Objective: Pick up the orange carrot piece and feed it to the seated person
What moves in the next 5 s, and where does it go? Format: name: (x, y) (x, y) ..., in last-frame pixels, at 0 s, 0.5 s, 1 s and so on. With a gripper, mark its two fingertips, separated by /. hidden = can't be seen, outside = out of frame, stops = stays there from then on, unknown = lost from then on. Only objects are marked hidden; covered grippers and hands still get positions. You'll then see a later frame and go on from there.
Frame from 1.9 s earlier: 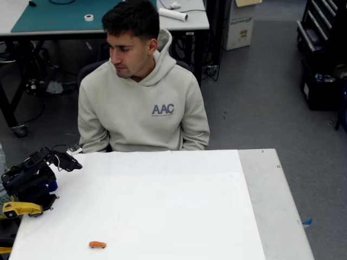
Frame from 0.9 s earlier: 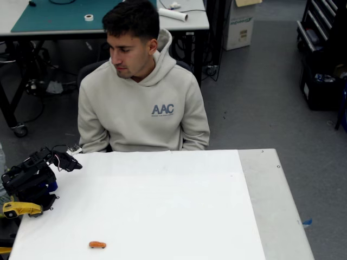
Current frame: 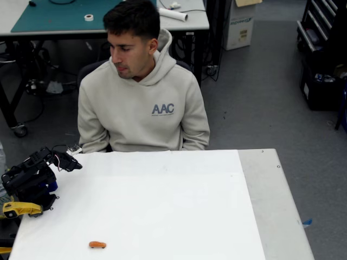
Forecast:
gripper: (82, 168)/(82, 168) (82, 168)/(82, 168) (82, 168)/(82, 168) (82, 168)/(82, 168) (82, 168)/(82, 168) (82, 168)/(82, 168) (82, 168)/(82, 168) (83, 167)/(83, 167) (88, 161)/(88, 161) (101, 177)/(101, 177) (112, 192)/(112, 192)

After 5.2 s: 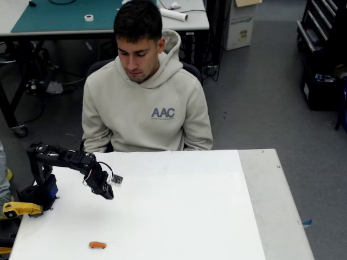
gripper: (113, 199)/(113, 199) (113, 217)/(113, 217) (101, 232)/(101, 232) (95, 237)/(95, 237) (96, 234)/(96, 235) (95, 236)/(92, 245) (95, 236)/(92, 244) (94, 237)/(92, 246) (94, 242)/(91, 251) (96, 245)/(94, 251) (96, 245)/(95, 248)

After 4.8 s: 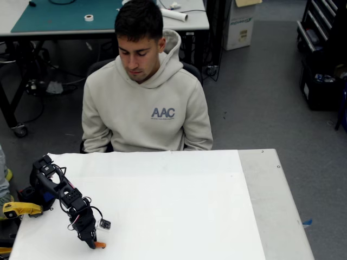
orange carrot piece: (98, 245) (101, 245) (129, 208) (147, 164) (152, 123) (143, 106) (140, 93) (135, 83) stops
gripper: (96, 245)/(95, 248) (101, 244)/(100, 247) (133, 220)/(133, 222) (151, 162)/(150, 163) (154, 126)/(154, 125) (146, 108)/(146, 106) (145, 95)/(145, 93) (137, 81)/(136, 80) stops

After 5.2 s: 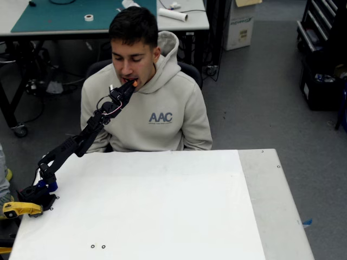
gripper: (138, 82)/(136, 80) (143, 87)/(141, 84) (145, 90)/(145, 89) (157, 108)/(157, 108) (155, 114)/(155, 114) (139, 117)/(139, 117) (108, 126)/(108, 126) (94, 137)/(94, 137) (92, 144)/(92, 144) (84, 163)/(84, 163) (79, 168)/(79, 168)

